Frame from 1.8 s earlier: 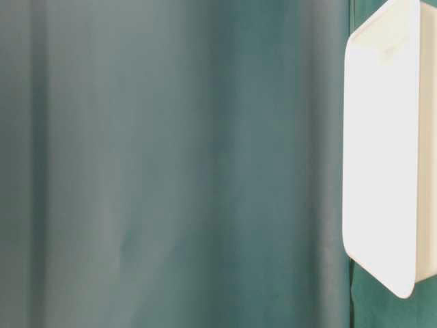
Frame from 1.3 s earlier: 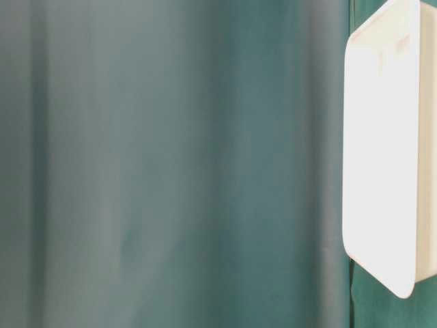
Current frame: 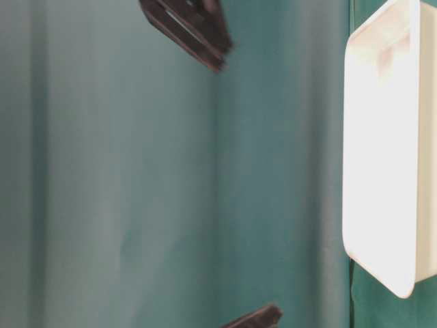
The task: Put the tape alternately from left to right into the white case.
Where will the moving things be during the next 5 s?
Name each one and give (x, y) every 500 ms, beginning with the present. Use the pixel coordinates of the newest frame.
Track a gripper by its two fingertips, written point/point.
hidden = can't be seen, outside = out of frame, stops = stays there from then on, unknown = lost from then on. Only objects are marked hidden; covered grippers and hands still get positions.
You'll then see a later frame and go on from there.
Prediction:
right gripper: (221, 69)/(229, 49) (259, 84)/(274, 67) (290, 91)/(310, 76) (302, 86)/(324, 63) (318, 46)/(343, 7) (328, 12)/(356, 0) outside outside outside outside outside
left gripper: (278, 309)/(285, 327) (285, 303)/(295, 324) (289, 300)/(300, 320) (291, 299)/(302, 318) (293, 301)/(305, 321) (295, 301)/(307, 322) (302, 304)/(314, 324) (315, 310)/(328, 327) (328, 318)/(343, 327) (338, 325)/(355, 327) (340, 326)/(357, 327)

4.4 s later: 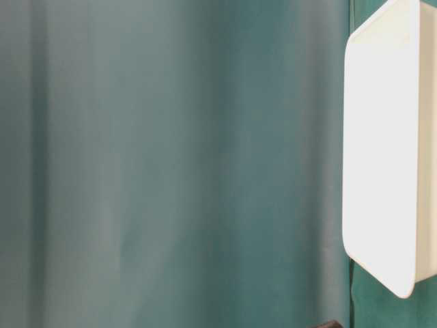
blue tape roll: hidden hidden hidden hidden hidden hidden hidden hidden (416, 100) (379, 106) (357, 88)
right gripper: outside outside outside outside outside outside outside outside (401, 106)/(412, 105) (366, 109)/(373, 108) (348, 88)/(353, 88)

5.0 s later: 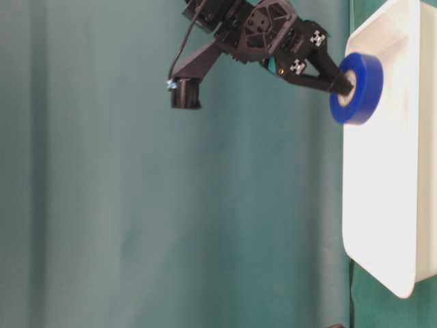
blue tape roll: (357, 88) (351, 74) (357, 70) (382, 75) (384, 82) stops
right gripper: (348, 88)/(352, 88) (344, 73)/(348, 72) (350, 70)/(354, 69) (352, 76)/(355, 74) (346, 83)/(350, 81) (337, 95)/(347, 91) (319, 102)/(343, 94) (341, 89)/(365, 73) (348, 84)/(375, 65) (356, 78)/(384, 57) (361, 74)/(391, 51)

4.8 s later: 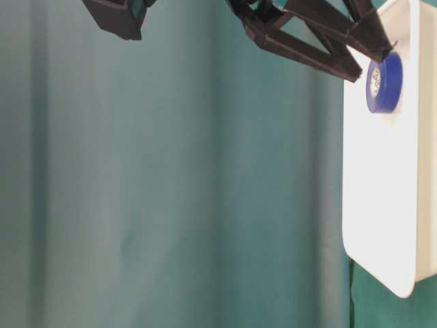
red tape roll: hidden hidden hidden hidden hidden hidden hidden hidden hidden (398, 239) (369, 171)
right gripper: (358, 77)/(386, 55) (368, 68)/(399, 44) (377, 60)/(410, 35) (382, 55)/(416, 29) stops
left gripper: outside outside outside outside outside outside outside outside outside (385, 239)/(393, 241) (358, 172)/(363, 174)

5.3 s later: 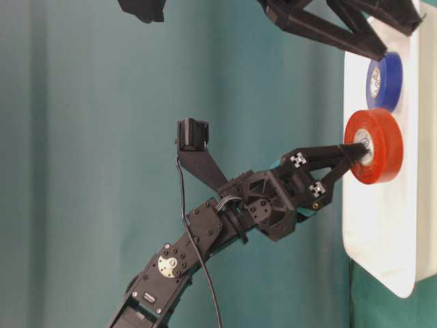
red tape roll: (374, 146) (390, 146) (405, 145) stops
right gripper: (382, 55)/(416, 29) (382, 55)/(416, 29) (382, 55)/(416, 29) (382, 55)/(416, 29) (385, 53)/(418, 26) (387, 51)/(421, 23) (391, 47)/(426, 18) (393, 45)/(427, 17) (394, 44)/(428, 14) outside outside
left gripper: (363, 148)/(369, 150) (367, 145)/(373, 148) (371, 143)/(377, 145) (373, 145)/(378, 148) (378, 178)/(395, 186) (386, 217)/(416, 232) (390, 252)/(430, 275) (382, 264)/(423, 288) stops

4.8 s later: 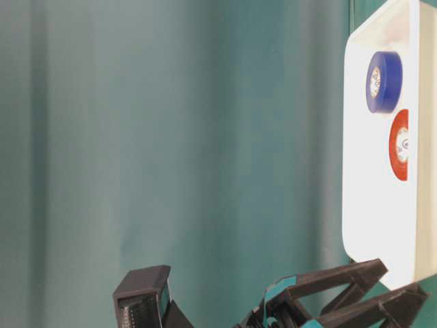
teal tape roll: hidden hidden hidden hidden hidden hidden hidden (339, 37) (324, 103) (341, 127) (346, 137)
right gripper: outside outside outside outside outside outside outside (343, 44)/(360, 38) (330, 112)/(341, 114) (348, 136)/(358, 140) (353, 146)/(362, 152)

